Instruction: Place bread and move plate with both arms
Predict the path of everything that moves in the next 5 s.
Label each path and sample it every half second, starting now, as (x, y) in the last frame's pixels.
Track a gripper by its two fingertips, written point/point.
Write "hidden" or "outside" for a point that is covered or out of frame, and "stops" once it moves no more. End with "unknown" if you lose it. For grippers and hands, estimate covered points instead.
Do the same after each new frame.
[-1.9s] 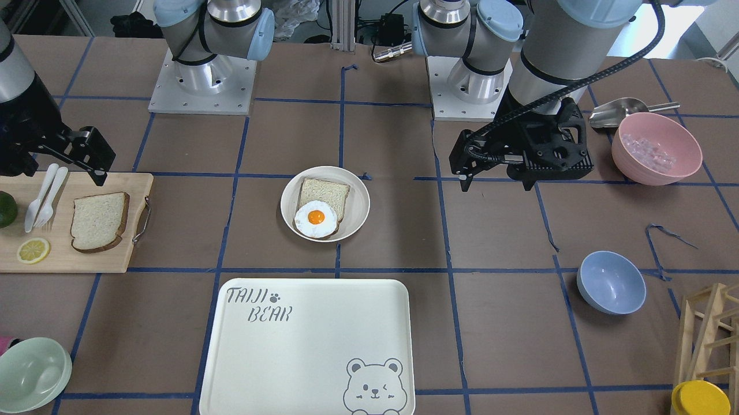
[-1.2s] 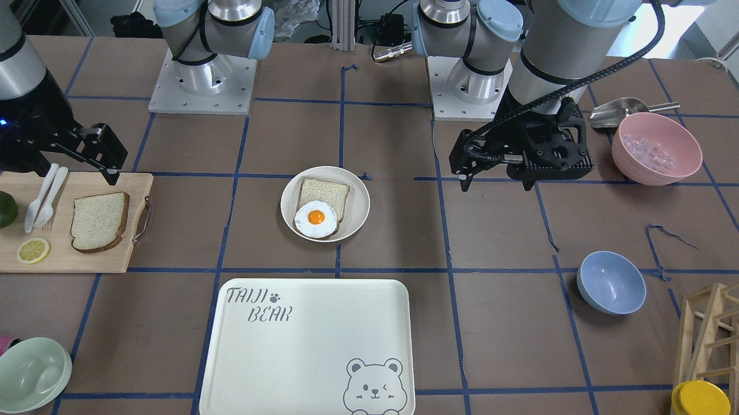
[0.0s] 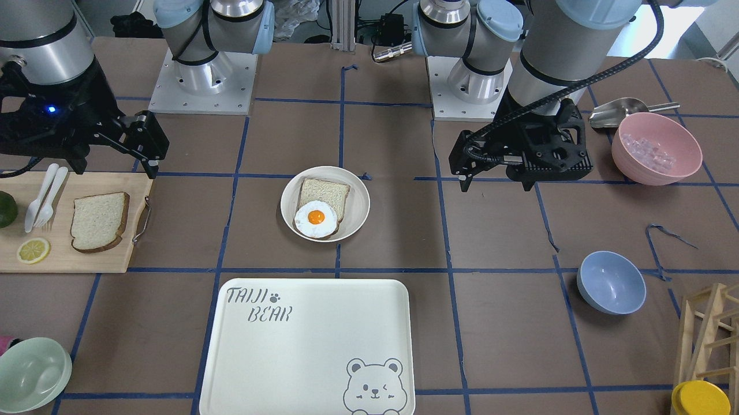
robot's right gripper: (152, 173)/(86, 169) (153, 173)/(87, 169) (153, 174)/(86, 169) (155, 163)/(91, 158) (142, 179)/(89, 174) (142, 199)/(98, 198) (132, 208)/(89, 205) (129, 218)/(88, 215) (122, 220)/(102, 219) (109, 223)/(107, 222) (100, 224)/(99, 224)

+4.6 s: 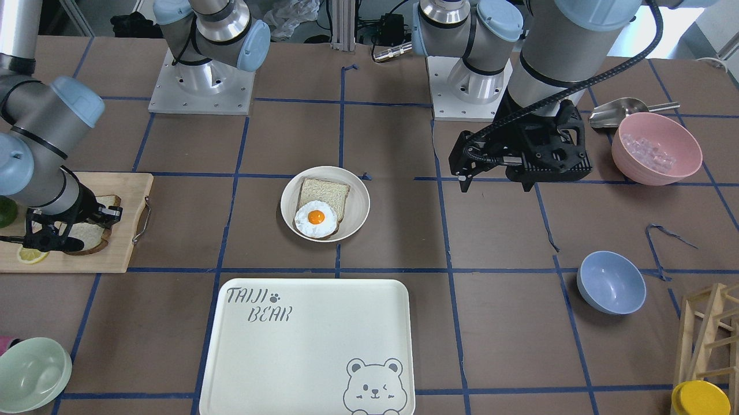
plain bread slice: (94, 225) (90, 224) (86, 224) (127, 228) (201, 228) (262, 215) (311, 204) (313, 197) (315, 193) (320, 195) (324, 197)
robot's right gripper: (107, 223)/(106, 223) (98, 224)/(97, 224) (80, 217)/(79, 217) (145, 219)/(144, 219) (250, 218)/(249, 218) (311, 202)/(310, 202) (330, 196)/(329, 196) (331, 184)/(330, 183) (336, 189)/(335, 189) (347, 197)/(326, 188) (288, 208)/(242, 193)

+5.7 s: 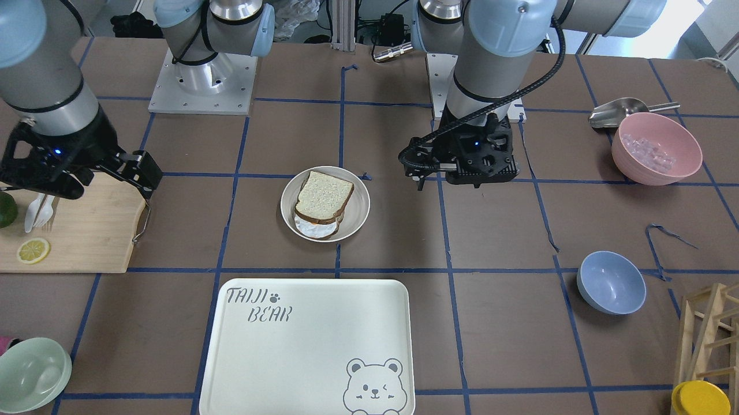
plain bread slice: (324, 197) (324, 197) (323, 197) (322, 197) (321, 197) (321, 197) (320, 198) (317, 200) (314, 203) stops
bread slice with fried egg: (321, 206) (321, 206) (321, 206) (321, 206) (321, 206) (321, 206) (320, 208) (317, 210) (313, 213) (312, 216) (313, 220)
robot's left gripper: (472, 183)/(420, 185) (418, 195)/(374, 198) (399, 192)/(360, 192) (388, 199)/(352, 198) (388, 207)/(354, 206) (385, 206)/(356, 205) (382, 203)/(360, 203) (363, 205)/(362, 205) stops
robot's right gripper: (151, 193)/(95, 180) (144, 98)/(87, 85) (146, 70)/(89, 57) (140, 53)/(79, 42) (143, 59)/(82, 47) (171, 92)/(115, 83) (191, 154)/(133, 148) (205, 164)/(148, 159) stops

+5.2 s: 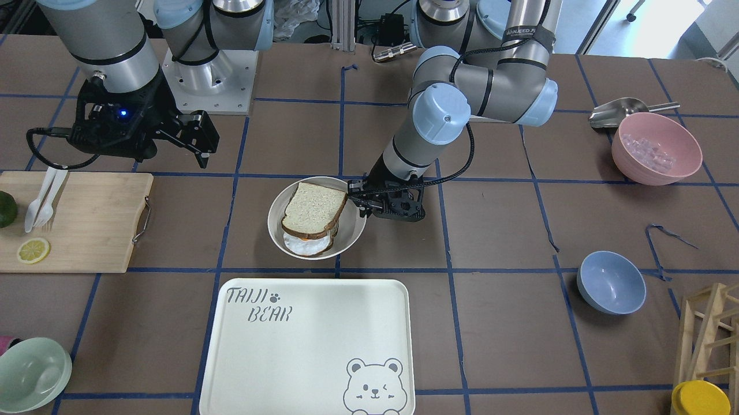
plain bread slice: (314, 210) (306, 249) (300, 288) (311, 313) (322, 338) (324, 348) (320, 347) (315, 347) (314, 349) stops
round white plate: (318, 218) (310, 258) (304, 297) (316, 320) (327, 344) (328, 354) (323, 355) (318, 356) stops
bread slice with fried egg: (313, 222) (306, 264) (300, 304) (311, 327) (323, 351) (325, 361) (320, 361) (315, 362) stops
robot's left gripper: (363, 213)/(362, 213) (363, 235)/(361, 235) (359, 286)/(357, 286) (379, 324)/(377, 325) (388, 333)/(386, 334) (373, 328)/(371, 328) (371, 338)/(369, 338) (370, 339)/(369, 340) (377, 338)/(361, 340) (409, 317)/(365, 322) (475, 250)/(421, 249)

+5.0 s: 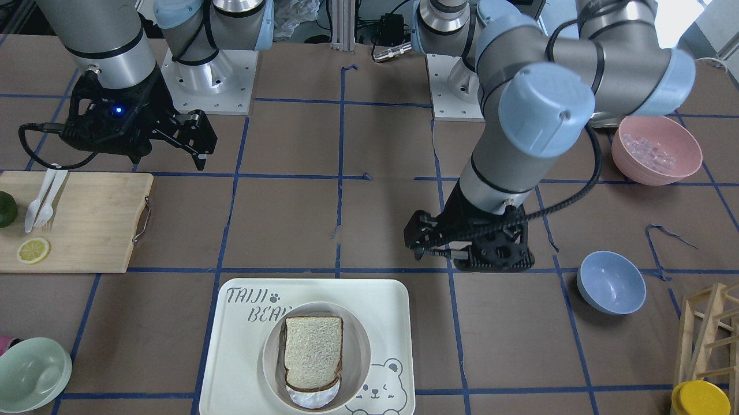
robot's left gripper: (472, 256)/(418, 255) (511, 172)/(455, 173) (523, 160)/(467, 159) (528, 162)/(472, 162) (528, 164)/(471, 164) stops

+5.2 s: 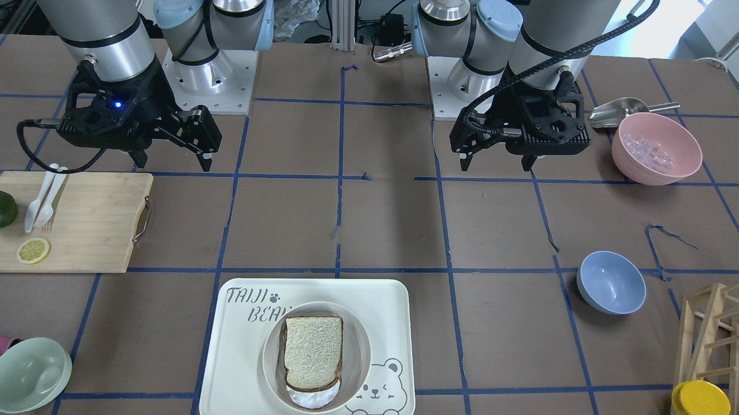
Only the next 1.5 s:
robot's right gripper: (205, 166)/(146, 162) (205, 146)/(146, 142) stops

